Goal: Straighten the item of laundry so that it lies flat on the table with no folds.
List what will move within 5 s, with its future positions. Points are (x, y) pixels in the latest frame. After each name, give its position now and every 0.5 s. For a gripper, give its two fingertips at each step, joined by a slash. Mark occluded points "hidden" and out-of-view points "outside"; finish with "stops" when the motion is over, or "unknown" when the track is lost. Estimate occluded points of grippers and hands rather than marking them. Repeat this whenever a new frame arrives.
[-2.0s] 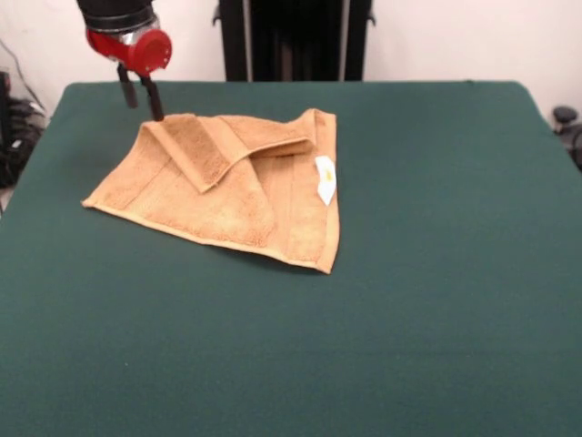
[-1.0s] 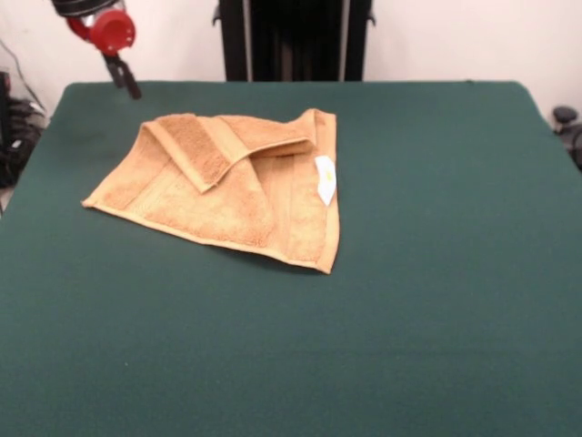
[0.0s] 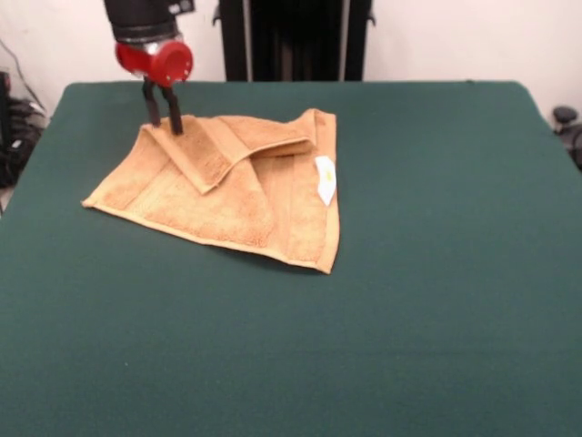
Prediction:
gripper: (175, 126)/(159, 119) (178, 154)/(161, 147) (157, 150)/(142, 143) (153, 135)/(141, 126) (163, 118)/(151, 109) (168, 109)/(156, 100) (147, 126)/(127, 120) (122, 143)/(99, 139) (128, 162)/(106, 159) (165, 175)/(147, 172) (187, 164)/(172, 160)

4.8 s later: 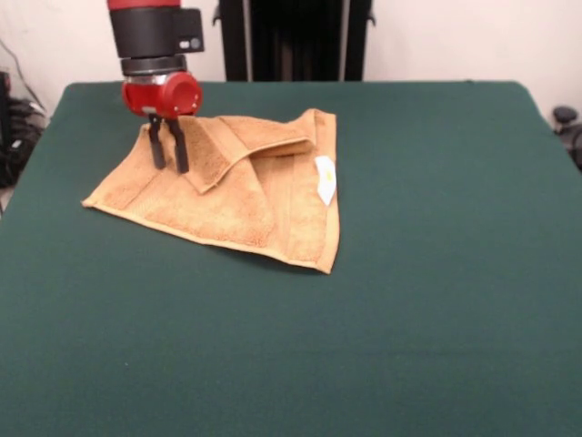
gripper: (182, 169)/(166, 166) (193, 153)/(178, 148) (205, 120)/(189, 114) (209, 93)/(193, 86) (201, 89)/(185, 81) (157, 116)/(139, 109) (98, 146)/(76, 140) (104, 153)/(85, 147) (142, 148)/(132, 142) (171, 140)/(161, 134) (189, 135)/(179, 128)

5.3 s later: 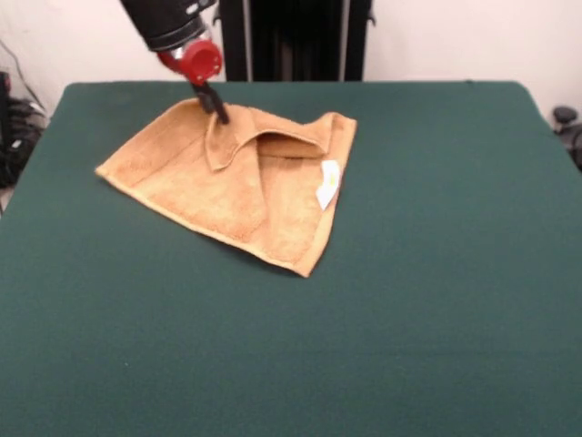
gripper: (226, 118)/(214, 110) (248, 88)/(235, 79) (245, 75)/(231, 66) (227, 84)/(212, 74) (161, 125)/(143, 116) (105, 138)/(87, 129) (98, 140)/(85, 132) (137, 135)/(126, 126) (173, 119)/(158, 112) (177, 98)/(159, 92) (208, 110)/(188, 107)

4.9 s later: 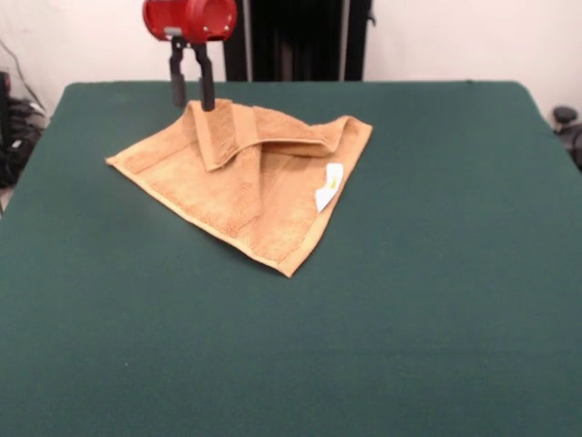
gripper: (202, 105)/(182, 101) (221, 118)/(202, 116) (251, 125)/(233, 123) (296, 98)/(277, 94) (286, 100)/(266, 96) (263, 135)/(244, 131) (261, 152)/(242, 149) (259, 147)/(242, 142) (259, 146)/(242, 140) (258, 145)/(241, 139) (254, 140)/(236, 134)

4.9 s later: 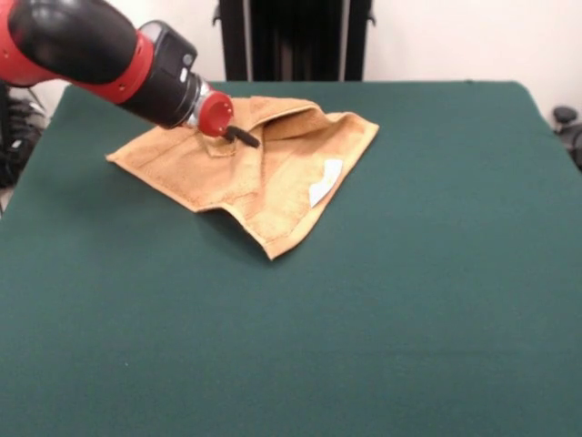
gripper: (255, 142)/(237, 137) (252, 113)/(234, 107) (248, 107)/(230, 101) (236, 140)/(218, 134) (235, 164)/(218, 158) (268, 135)/(250, 131) (291, 119)/(272, 116) (314, 122)/(295, 120) (321, 123)/(302, 120) stops

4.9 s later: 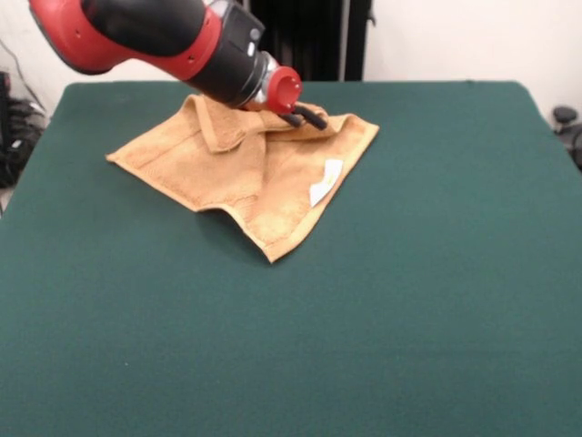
gripper: (322, 123)/(304, 121) (331, 117)/(312, 115) (328, 103)/(309, 100) (317, 96)/(298, 93) (301, 101)/(282, 98) (268, 125)/(248, 122) (257, 137)/(237, 133) (257, 135)/(238, 131) (261, 134)/(242, 129) (267, 132)/(248, 127) (280, 125)/(262, 121)

